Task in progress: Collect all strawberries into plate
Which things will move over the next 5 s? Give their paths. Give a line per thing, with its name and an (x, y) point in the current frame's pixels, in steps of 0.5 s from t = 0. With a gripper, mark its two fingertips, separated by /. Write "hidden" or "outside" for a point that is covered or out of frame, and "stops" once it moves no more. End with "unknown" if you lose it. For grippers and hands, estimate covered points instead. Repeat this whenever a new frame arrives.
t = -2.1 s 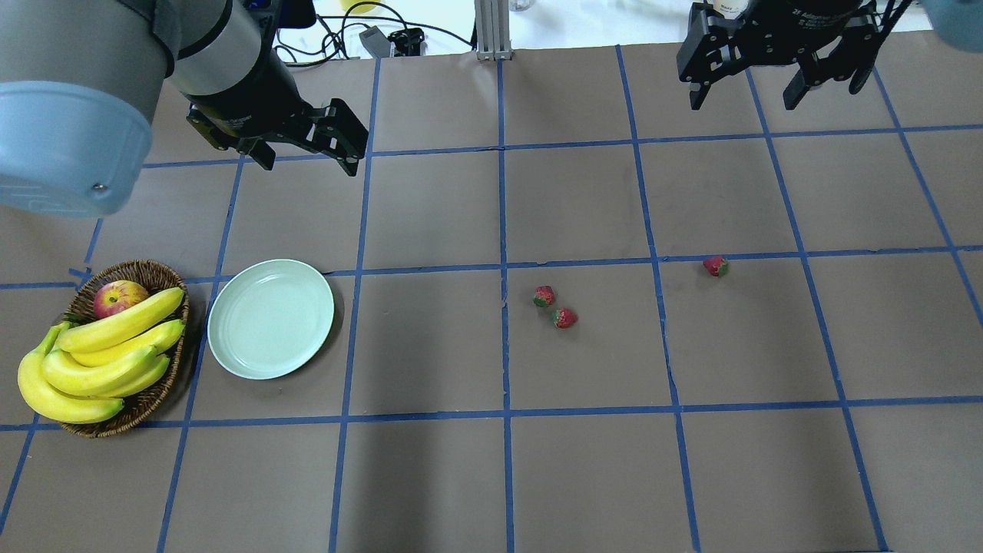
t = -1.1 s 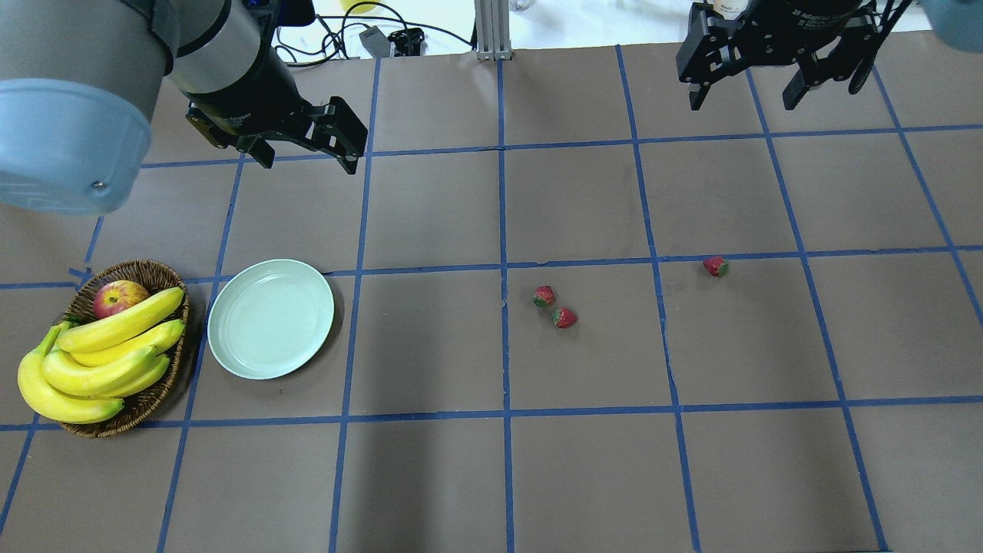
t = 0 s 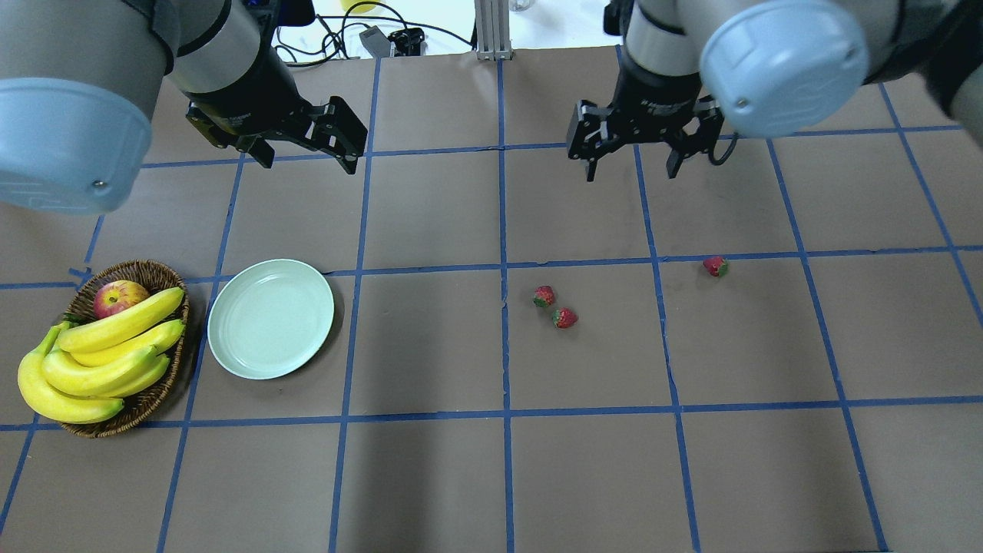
red strawberry: (544, 296) (544, 296) (544, 296) (544, 296) (544, 296) (522, 301) (488, 308) (453, 315) (455, 297) (461, 285) (464, 284)
robot's right gripper: (593, 175)/(667, 173) (531, 255)/(592, 253) (517, 282)/(573, 279) (518, 289)/(566, 286) (527, 301)/(561, 299) (528, 301)/(548, 300) (477, 305)/(497, 307) (440, 321)/(461, 324) (448, 295)/(504, 297) (517, 281)/(572, 278) (540, 309)/(590, 304)

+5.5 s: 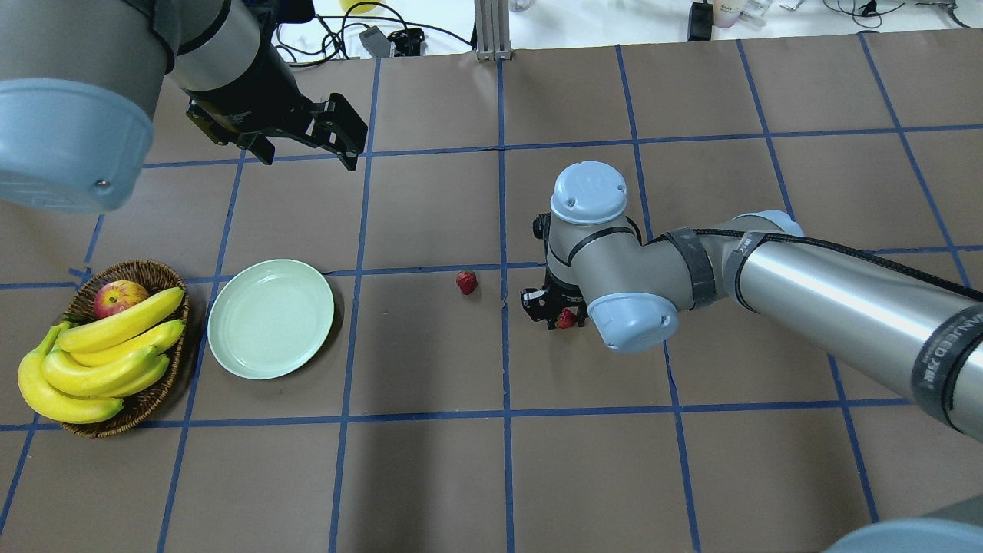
red strawberry: (564, 318) (524, 322) (484, 327) (462, 335) stops
robot's right gripper: (552, 321)/(581, 319) (545, 308)/(569, 307) (480, 324)/(503, 327) (446, 328)/(476, 334) (462, 294)/(518, 299) (589, 237)/(644, 235) (673, 235)/(723, 223) (700, 263)/(743, 248) (703, 278)/(736, 266) (707, 277)/(730, 268) (690, 270)/(707, 266)

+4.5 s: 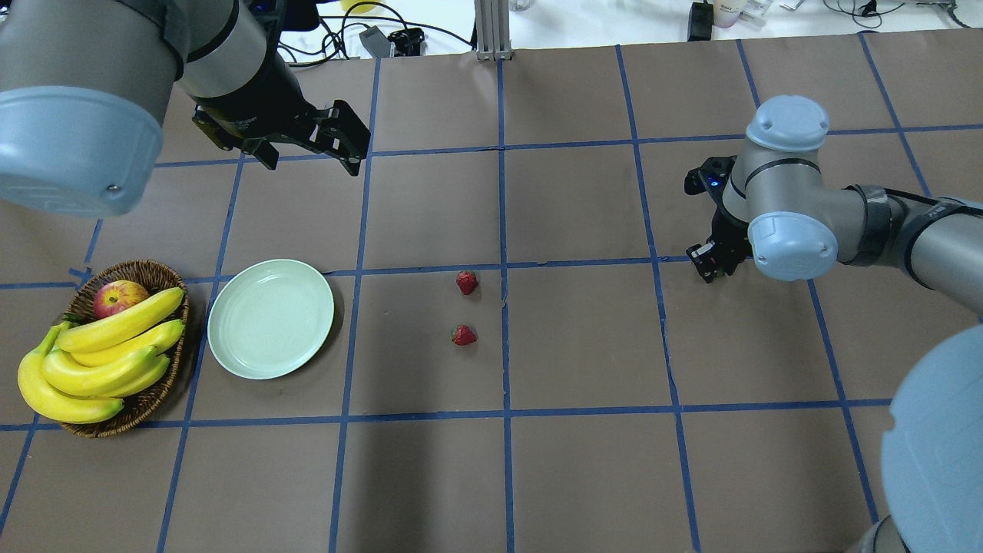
red strawberry: hidden hidden (576, 280) hidden (482, 313) (482, 313) (482, 313) (482, 313) (482, 313) (482, 313) hidden
robot's left gripper: (279, 164)/(354, 168) (281, 165)/(355, 170) (281, 168)/(356, 172) (278, 169)/(352, 174) (267, 168)/(341, 171) (271, 174)/(343, 177) (294, 194)/(362, 197) (357, 240)/(418, 242) (396, 273)/(453, 275) (415, 301)/(471, 302) (422, 327)/(477, 327)
robot's right gripper: (707, 276)/(729, 269) (687, 270)/(704, 266) (561, 286)/(580, 286) (487, 311)/(506, 313) (471, 315)/(497, 319) (460, 269)/(509, 276) (520, 203)/(581, 205) (622, 171)/(697, 166) (642, 166)/(723, 158) stops

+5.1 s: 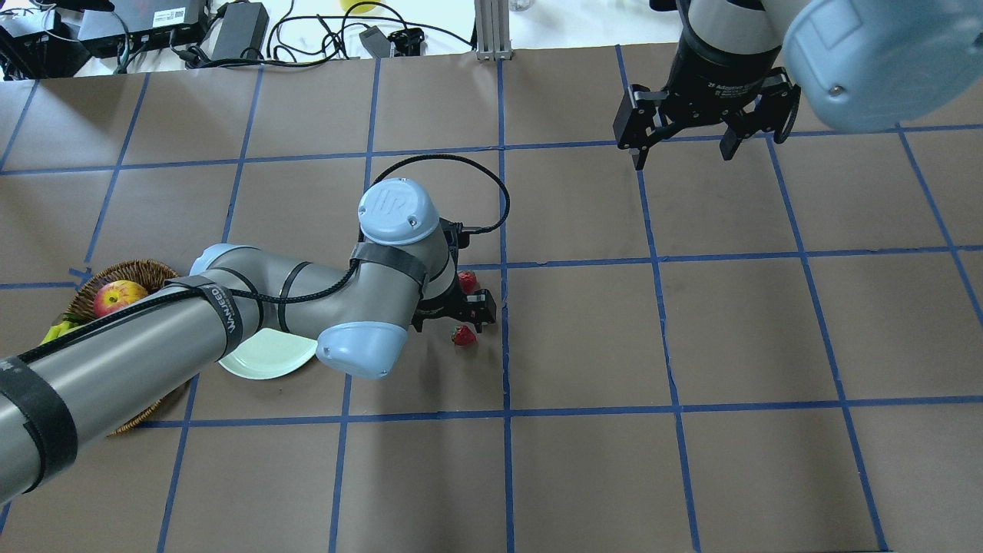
red strawberry: (462, 335) (465, 335) (477, 336) (470, 315) (395, 288) (321, 264) (304, 280) (287, 296) (275, 307) stops
robot's left gripper: (424, 326)/(478, 326) (437, 332)/(486, 331) (471, 344)/(492, 341) (464, 322)/(484, 320) (396, 278)/(417, 279) (313, 265)/(334, 267) (259, 288)/(278, 291) (244, 298)/(274, 302) (256, 262)/(313, 265) (348, 279)/(406, 274) (429, 301)/(483, 285)

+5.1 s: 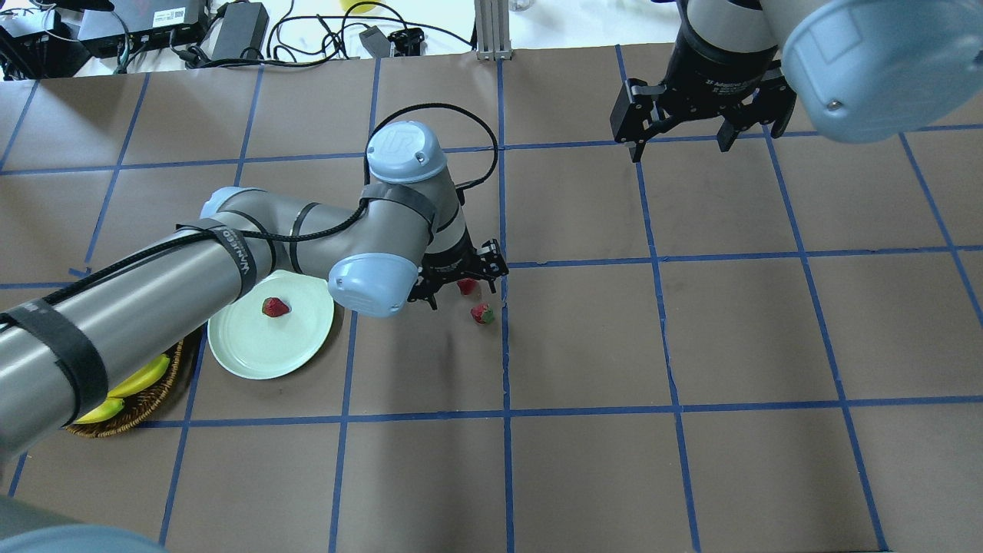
red strawberry: (482, 313) (482, 313) (482, 313) (478, 303) (422, 267) (345, 259) (326, 294) (307, 329) (305, 342) stops
robot's left gripper: (438, 304)/(491, 289) (463, 322)/(513, 306) (475, 321)/(503, 311) (475, 314)/(493, 308) (429, 275)/(449, 271) (319, 260)/(339, 258) (277, 298)/(296, 298) (264, 307)/(299, 308) (289, 272)/(344, 270) (386, 251)/(442, 247) (444, 270)/(497, 260)

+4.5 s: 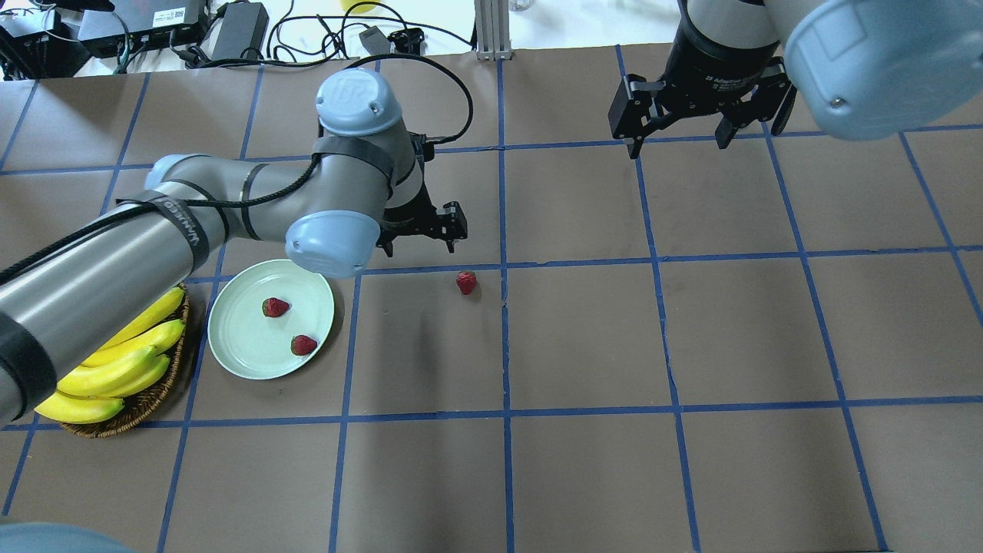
red strawberry: (467, 283) (468, 283) (468, 283) (449, 273) (402, 255) (316, 263) (266, 287) (289, 307) (304, 319) stops
robot's left gripper: (390, 251)/(446, 247) (446, 272)/(498, 262) (451, 294)/(493, 285) (456, 285)/(472, 283) (400, 262)/(417, 260) (298, 262)/(315, 263) (256, 302)/(274, 302) (269, 313)/(297, 311) (247, 286)/(305, 280) (244, 192)/(311, 189) (238, 148)/(315, 149)

